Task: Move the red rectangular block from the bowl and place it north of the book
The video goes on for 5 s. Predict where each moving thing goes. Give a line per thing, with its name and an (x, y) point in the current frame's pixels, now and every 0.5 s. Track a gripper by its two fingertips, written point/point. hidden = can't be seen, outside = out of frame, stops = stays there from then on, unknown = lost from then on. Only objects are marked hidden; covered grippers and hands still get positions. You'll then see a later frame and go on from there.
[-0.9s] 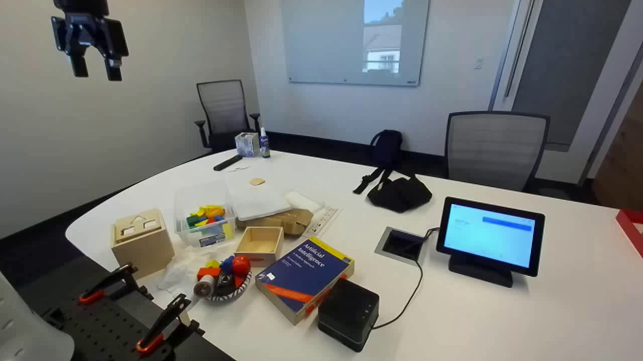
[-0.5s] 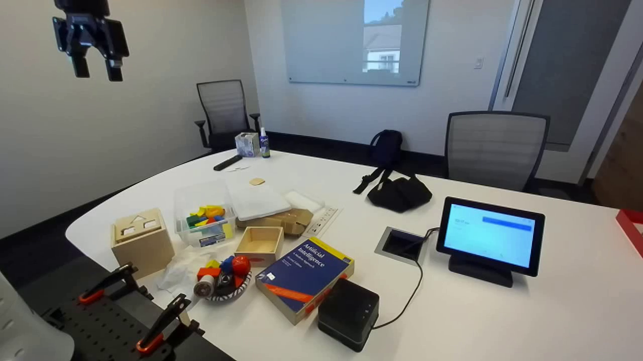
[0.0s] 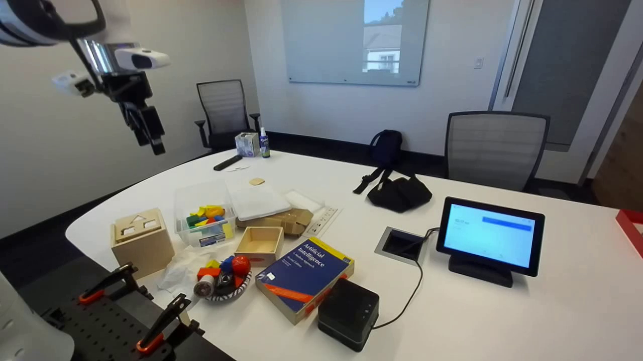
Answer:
red rectangular block: (208, 274) (208, 274) (208, 274) (208, 274) (208, 274) (209, 274) (210, 274) (210, 272) (209, 269) (207, 265) (197, 248)
gripper: (162, 153)/(146, 145) (192, 189)/(188, 174) (206, 240)/(205, 220) (193, 273)/(196, 251) (188, 286)/(192, 264) (192, 287)/(196, 265) (199, 285)/(202, 263) (201, 283)/(204, 268) (203, 280)/(204, 272) (199, 275)/(200, 268) (187, 255)/(187, 247)

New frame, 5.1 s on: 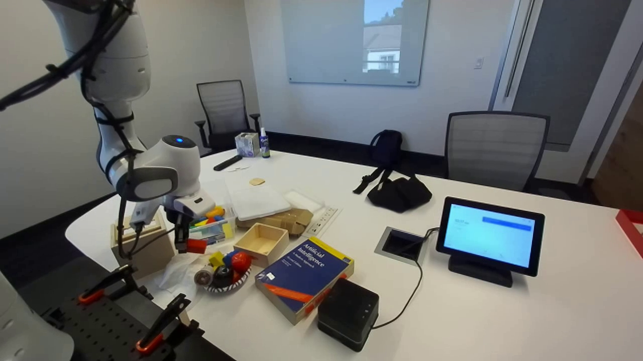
red rectangular block: (195, 246) (198, 242) (214, 247) (222, 254) hidden hidden hidden hidden hidden hidden (251, 298)
gripper: (185, 252)/(185, 244) (184, 246)/(185, 237) (203, 247)/(206, 237) (211, 255)/(216, 245) (213, 265)/(220, 255) (220, 273)/(227, 262) (232, 280)/(239, 269) (233, 292)/(240, 281) (235, 295)/(242, 284) (236, 300)/(252, 273) (230, 283)/(242, 253)

